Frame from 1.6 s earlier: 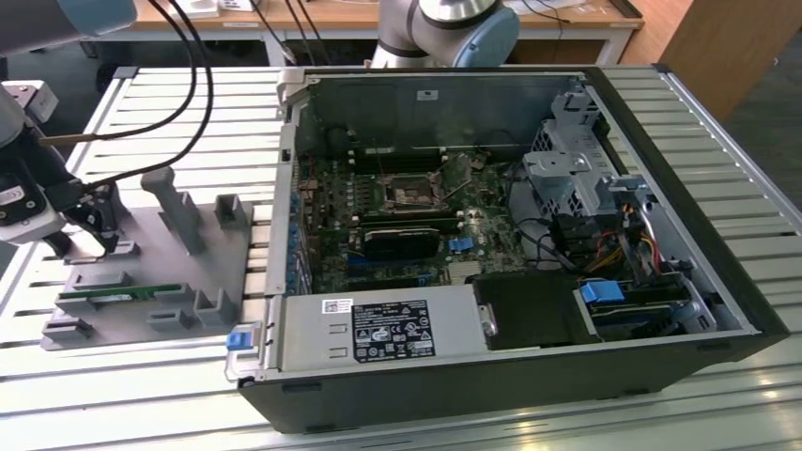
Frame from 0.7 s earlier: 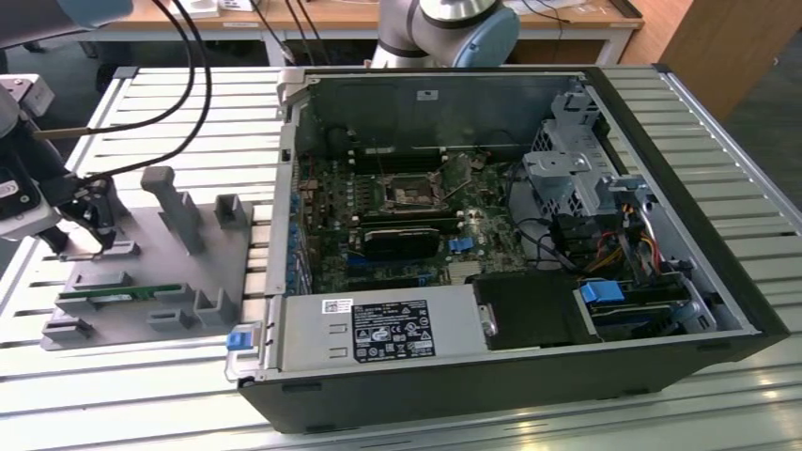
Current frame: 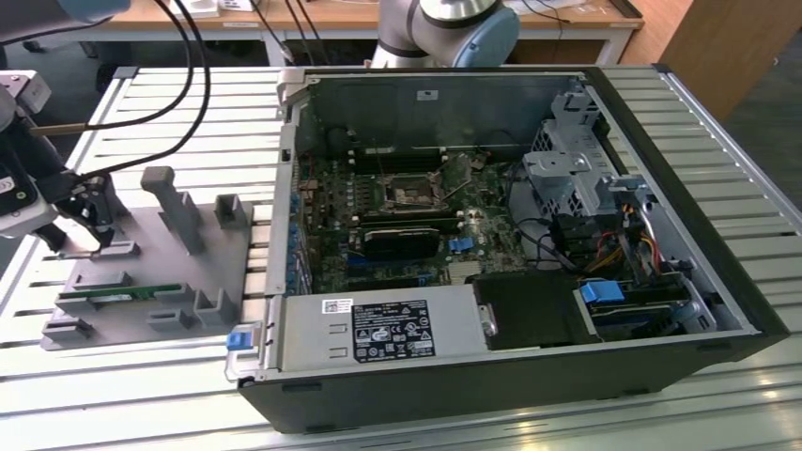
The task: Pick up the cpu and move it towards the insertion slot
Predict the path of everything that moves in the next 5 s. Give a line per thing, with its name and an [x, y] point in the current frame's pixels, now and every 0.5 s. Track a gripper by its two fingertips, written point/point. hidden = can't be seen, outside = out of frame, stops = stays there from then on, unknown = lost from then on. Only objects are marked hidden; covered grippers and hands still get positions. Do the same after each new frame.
silver square CPU: [80, 239] [79, 238] [77, 236] [76, 235] [75, 234] [74, 233] [73, 232] [72, 231] [70, 229] [67, 227] [64, 224]
gripper: [103, 241]/[63, 244] [102, 239]/[61, 242] [101, 237]/[60, 241] [100, 236]/[58, 239] [99, 236]/[58, 239] [99, 235]/[57, 238] [98, 234]/[56, 237] [96, 232]/[54, 235] [95, 230]/[53, 233] [92, 228]/[50, 231] [89, 224]/[46, 227]

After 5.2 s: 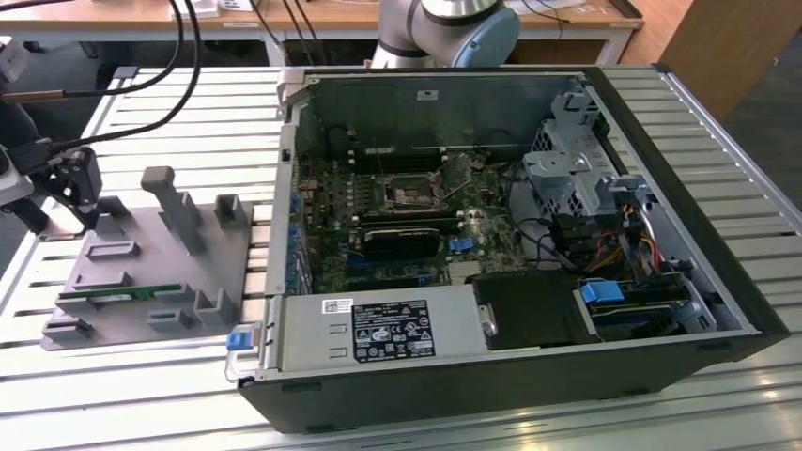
silver square CPU: [63, 223] [59, 220] [56, 216] [53, 213] [50, 210] [47, 206] [44, 203] [41, 200] [38, 196] [33, 192] [29, 187]
gripper: [87, 222]/[44, 225] [84, 218]/[40, 221] [81, 214]/[36, 217] [78, 211]/[33, 214] [76, 208]/[30, 211] [73, 205]/[27, 208] [70, 202]/[24, 205] [68, 199]/[21, 202] [65, 195]/[17, 198] [62, 192]/[14, 195] [59, 188]/[10, 191]

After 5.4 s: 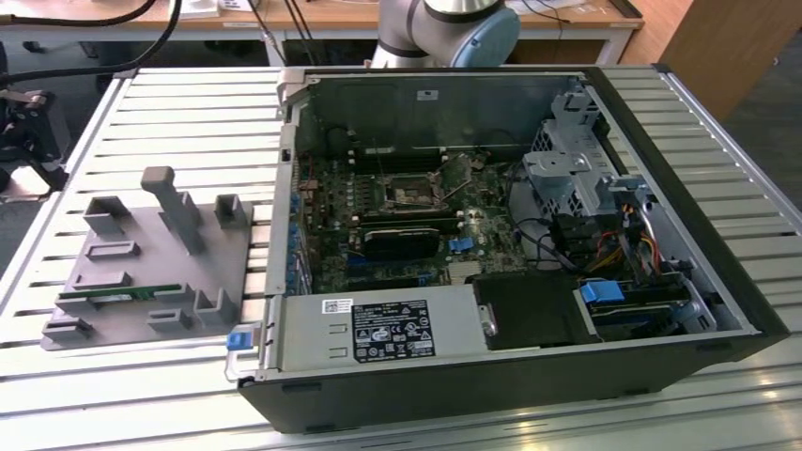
silver square CPU: [25, 183] [19, 177] [13, 170] [6, 162] [1, 152] [0, 142] hidden hidden hidden [0, 123] [0, 120]
gripper: [55, 184]/[6, 187] [50, 177]/outside [44, 170]/outside [37, 161]/outside [30, 151]/outside [18, 137]/outside [10, 126]/outside [5, 119]/outside [11, 119]/outside [14, 119]/outside [20, 119]/outside

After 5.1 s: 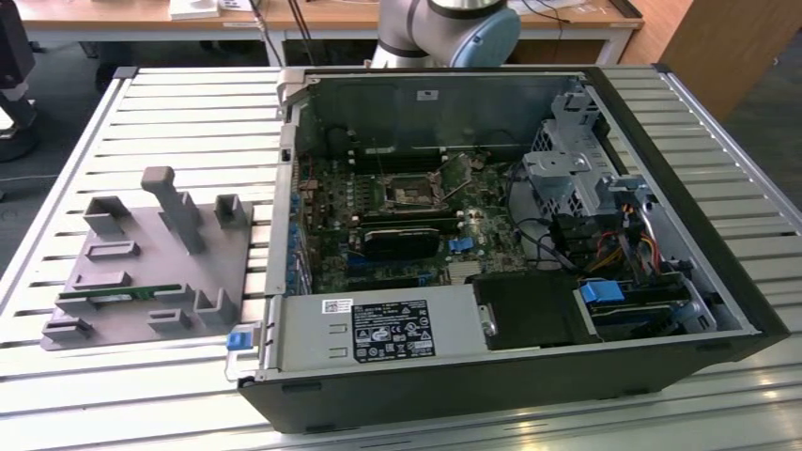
silver square CPU: [0, 119] [7, 119] [13, 119] [20, 119] [28, 119] [36, 118] [44, 118] [55, 117] [66, 116] [77, 116] [87, 116]
gripper: [22, 119]/outside [34, 118]/outside [44, 118]/outside [53, 118]/outside [61, 118]/[5, 120] [69, 117]/[13, 120] [78, 117]/[22, 119] [88, 117]/[33, 119] [98, 116]/[43, 119] [109, 116]/[54, 118] [120, 116]/[65, 118]

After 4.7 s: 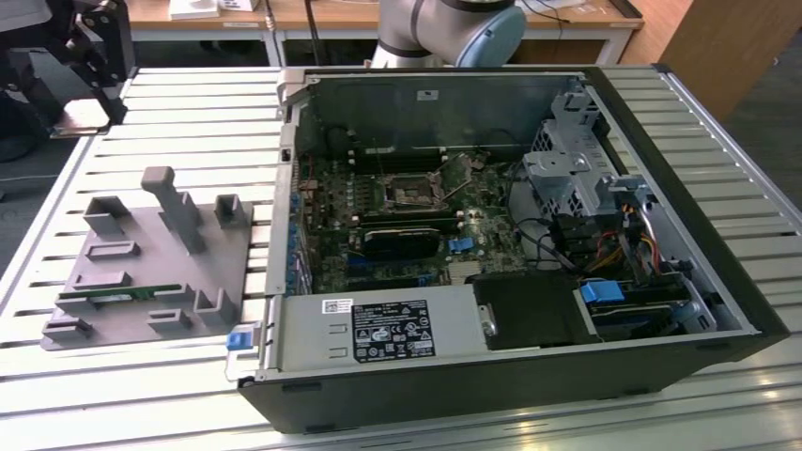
silver square CPU: [81, 116] [90, 116] [101, 116] [108, 115] [116, 115] [125, 115] [134, 115] [144, 115] [155, 114] [163, 114] [172, 113]
gripper: [114, 116]/[59, 118] [123, 116]/[69, 118] [131, 115]/[78, 118] [140, 115]/[86, 117] [148, 115]/[95, 117] [157, 115]/[104, 117] [167, 114]/[114, 116] [176, 114]/[124, 116] [186, 113]/[133, 115] [195, 113]/[143, 114] [204, 112]/[153, 114]

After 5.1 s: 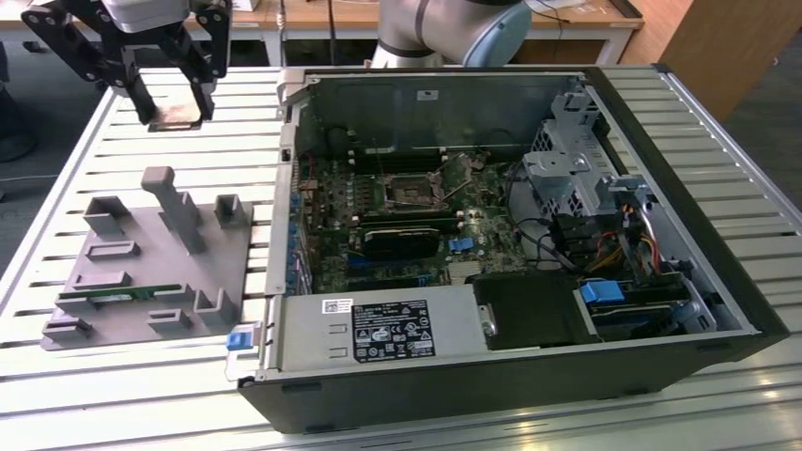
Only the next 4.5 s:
silver square CPU: [174, 113] [184, 112] [194, 111] [203, 110] [211, 109] [220, 107] [230, 106] [241, 105] [252, 104] [261, 103]
gripper: [206, 112]/[155, 114] [215, 111]/[164, 113] [224, 110]/[173, 112] [232, 109]/[182, 111] [241, 108]/[191, 110] [250, 107]/[200, 109] [260, 106]/[210, 108] [270, 105]/[221, 107] [279, 104]/[231, 106] [288, 103]/[240, 105]

